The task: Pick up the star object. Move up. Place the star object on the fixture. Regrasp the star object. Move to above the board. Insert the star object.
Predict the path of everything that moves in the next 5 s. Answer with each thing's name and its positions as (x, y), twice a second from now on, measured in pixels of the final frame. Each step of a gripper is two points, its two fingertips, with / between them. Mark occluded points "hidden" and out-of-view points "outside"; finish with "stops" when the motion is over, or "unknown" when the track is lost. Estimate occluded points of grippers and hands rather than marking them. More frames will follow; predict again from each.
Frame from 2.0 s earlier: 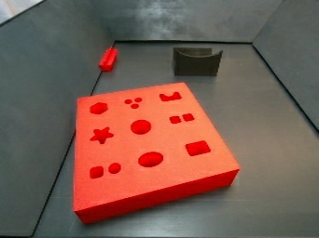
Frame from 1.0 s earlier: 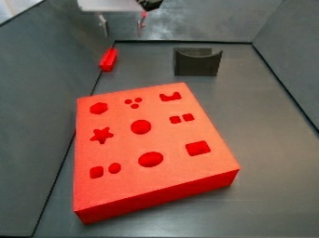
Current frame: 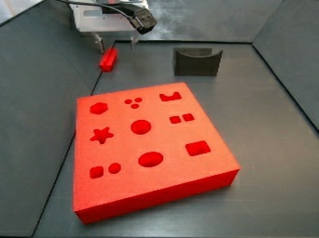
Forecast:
red star peg: (109, 60) (112, 59) (116, 59) (118, 59) (120, 60) (119, 61) (118, 61) (117, 57) (117, 50) (115, 34) (113, 14)
gripper: (132, 51)/(106, 52) (135, 53)/(109, 54) (145, 51)/(119, 51) (146, 55)/(120, 54) (142, 59)/(117, 56) (129, 62)/(118, 61) (129, 62)/(117, 61) (128, 64)/(117, 62) (128, 52)/(116, 50) (127, 36)/(115, 35) (125, 18)/(112, 17)

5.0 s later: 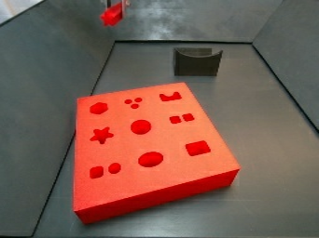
red star peg: (113, 14) (111, 1) (126, 8) (142, 6) (158, 5) (172, 4) (181, 3) (190, 2) (195, 11) (196, 26) (197, 39)
gripper: (125, 18)/(112, 17) (125, 3)/(110, 2) (139, 10)/(124, 9) (154, 15)/(139, 14) (171, 14)/(156, 14) (180, 5)/(165, 5) (189, 3)/(175, 3) (199, 3)/(184, 2) (206, 8)/(191, 8) (203, 34)/(190, 34) (202, 54)/(190, 54)

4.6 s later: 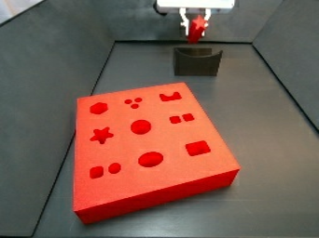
red star peg: (197, 29) (197, 41) (197, 50) stops
gripper: (203, 38)/(189, 38) (203, 56)/(190, 56) (211, 54)/(184, 54) (216, 33)/(186, 33) (221, 15)/(189, 13) (228, 2)/outside (228, 3)/outside (226, 1)/outside outside outside outside

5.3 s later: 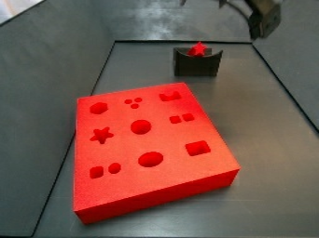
red star peg: (197, 50) (197, 50) (197, 50) (200, 45) (205, 26) (212, 5) hidden hidden (159, 0) (150, 0) (129, 11)
gripper: (218, 9)/(184, 7) (212, 32)/(182, 31) (210, 50)/(181, 50) (205, 49)/(192, 49) (218, 22)/(204, 22) outside outside outside outside outside outside

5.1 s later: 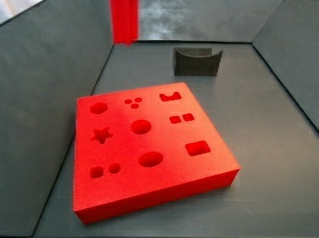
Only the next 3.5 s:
red star peg: (125, 14) (101, 53) (94, 95) (95, 111) (96, 112) (98, 114) (100, 119) (103, 124)
gripper: outside (119, 46)/(92, 40) (110, 96)/(87, 89) (109, 109)/(88, 102) (110, 106)/(89, 100) (111, 109)/(89, 102) (106, 110)/(85, 103) (111, 119)/(90, 111)

